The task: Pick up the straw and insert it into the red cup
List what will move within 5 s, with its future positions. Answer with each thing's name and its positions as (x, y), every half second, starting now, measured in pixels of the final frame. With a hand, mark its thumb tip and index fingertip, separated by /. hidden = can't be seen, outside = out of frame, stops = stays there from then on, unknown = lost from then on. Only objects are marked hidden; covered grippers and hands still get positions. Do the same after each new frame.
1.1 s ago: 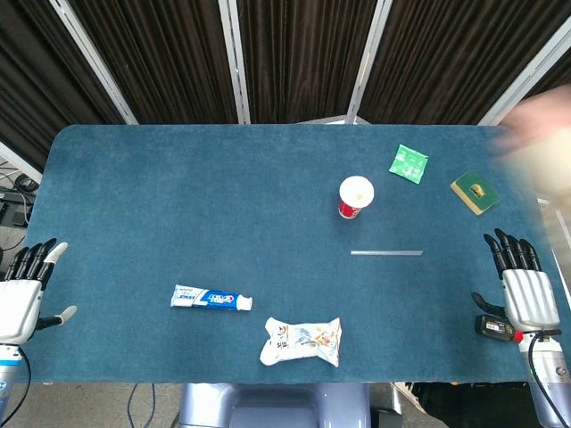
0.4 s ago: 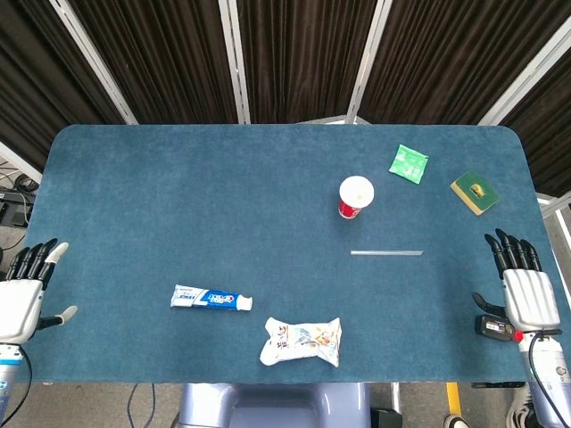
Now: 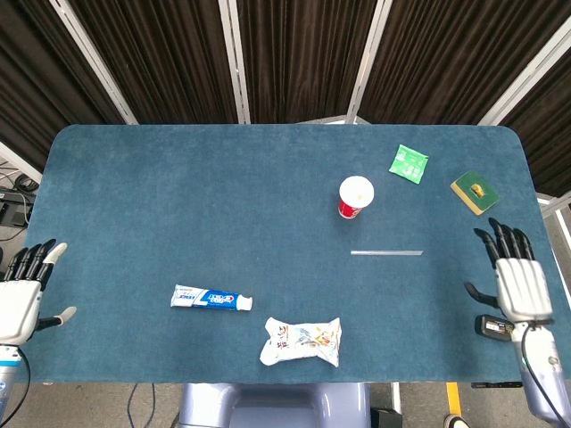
translucent straw: (386, 252) (386, 252) (386, 252) (386, 252) (386, 252) (386, 252) (386, 253) (386, 254) (378, 247) (372, 215) (387, 171)
right robot hand: (466, 284)/(475, 229) (414, 252)/(413, 226) (393, 253)/(393, 234) (389, 256)/(390, 240) (385, 259)/(388, 246) (385, 259)/(388, 249) (384, 257)/(385, 251) (382, 257)/(384, 251) (375, 250)/(377, 244) (369, 218)/(371, 211) (385, 177)/(388, 169)

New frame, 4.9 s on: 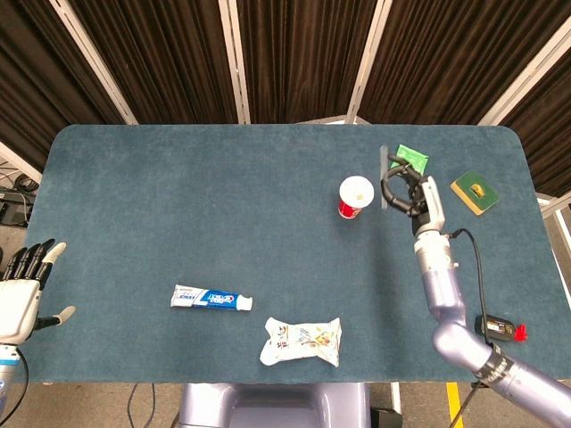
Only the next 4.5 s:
translucent straw: (385, 177) (397, 146) (386, 154) (377, 162) (371, 165) (367, 167) (365, 174) (357, 192) stops
right robot hand: (384, 183)/(385, 176) (393, 152)/(397, 144) (382, 159)/(386, 152) (373, 167)/(378, 161) (367, 171)/(373, 165) (365, 173)/(370, 167) (364, 177)/(370, 172) (367, 185)/(379, 181) (385, 187)/(402, 176) (402, 199)/(422, 167)

